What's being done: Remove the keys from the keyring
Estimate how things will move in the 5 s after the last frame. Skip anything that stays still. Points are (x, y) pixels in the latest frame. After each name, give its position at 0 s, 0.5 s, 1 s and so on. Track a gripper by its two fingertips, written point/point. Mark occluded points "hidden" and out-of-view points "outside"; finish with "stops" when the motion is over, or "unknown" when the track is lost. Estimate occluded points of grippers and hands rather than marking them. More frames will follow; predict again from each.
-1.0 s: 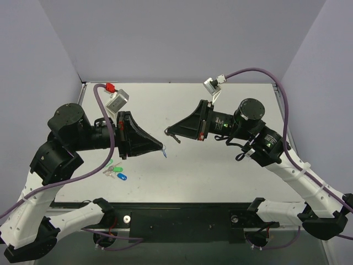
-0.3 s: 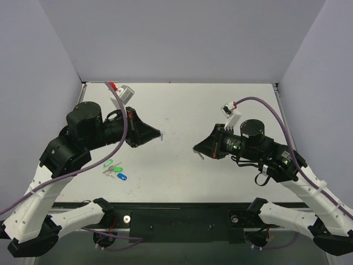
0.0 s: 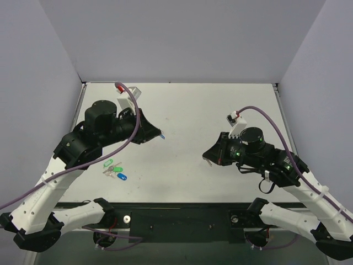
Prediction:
blue key tag with ring: (162, 136) (159, 136) hidden (166, 142) stops
silver key: (208, 161) (215, 166) (221, 172) (222, 173) (218, 171) (200, 161) (183, 152) (177, 147) (172, 150) (178, 149) (178, 149)
robot's left gripper: (160, 131)/(160, 131) (155, 129)/(155, 129) (158, 128)/(158, 128) (154, 126)/(167, 124) (144, 124)/(159, 122) (117, 141)/(133, 139) (110, 149)/(126, 147) (107, 153)/(123, 152) (106, 151)/(123, 150) stops
robot's right gripper: (204, 154)/(205, 154) (212, 159)/(213, 159) (218, 165)/(220, 165) (219, 166)/(221, 166) (216, 165)/(218, 165) (198, 156)/(199, 156) (181, 149)/(182, 149) (172, 146)/(174, 146) (167, 143)/(174, 144) (161, 134)/(178, 135) (179, 134)/(198, 134)

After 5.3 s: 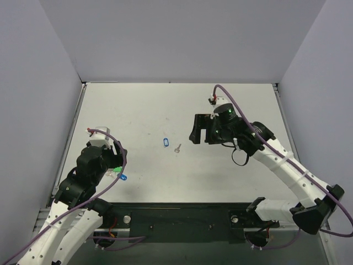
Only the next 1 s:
robot's right gripper: (191, 138)/(209, 137) (211, 148)/(233, 149) (227, 149)/(247, 153)

